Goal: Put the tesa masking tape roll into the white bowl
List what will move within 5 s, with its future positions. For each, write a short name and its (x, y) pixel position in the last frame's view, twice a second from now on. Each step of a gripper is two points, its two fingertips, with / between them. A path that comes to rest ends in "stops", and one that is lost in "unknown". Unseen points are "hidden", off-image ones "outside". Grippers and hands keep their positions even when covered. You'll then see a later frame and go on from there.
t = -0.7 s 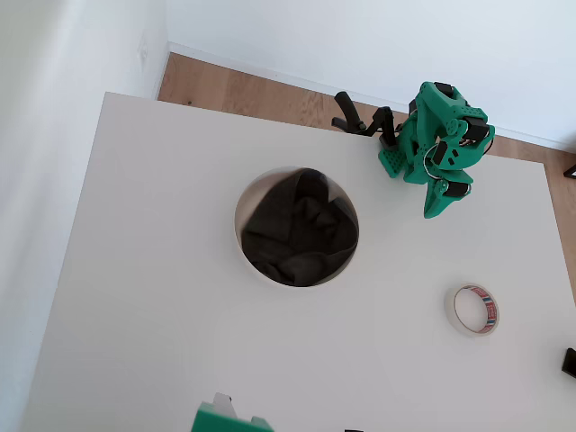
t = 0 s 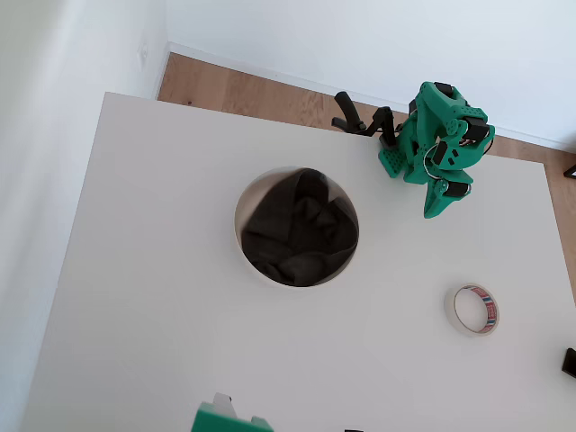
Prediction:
tesa masking tape roll: (472, 310) (472, 310) (472, 310) (472, 310) (472, 310) (472, 310) (472, 310) (472, 310) (472, 310) (485, 306) (491, 304)
gripper: (425, 219)/(425, 219) (425, 219)/(425, 219) (425, 219)/(425, 220) (426, 219)/(426, 219) (434, 227)/(434, 227) (457, 274)/(457, 274) (470, 284)/(475, 293) (466, 283)/(472, 298) (469, 284)/(475, 299) (475, 283)/(476, 287) (474, 281)/(476, 285)

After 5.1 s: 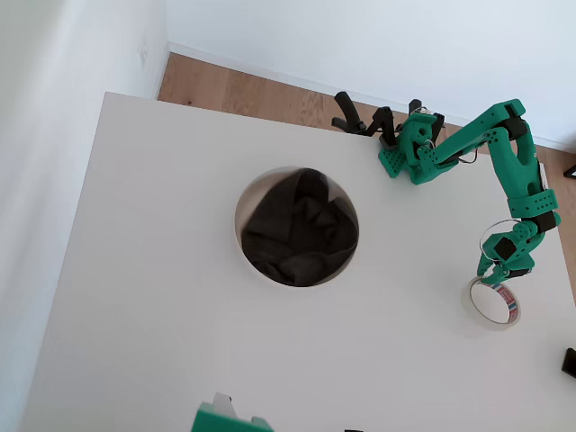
tesa masking tape roll: (491, 303) (504, 300) (414, 263) (306, 228) (271, 229) (267, 232) stops
gripper: (478, 280)/(480, 283) (493, 278)/(496, 281) (430, 245)/(431, 247) (313, 215)/(310, 216) (290, 221)/(286, 222) (289, 224)/(284, 225) (297, 224)/(297, 224) (453, 249)/(453, 249) (489, 203)/(489, 203) (440, 220)/(440, 220) (429, 218)/(429, 218)

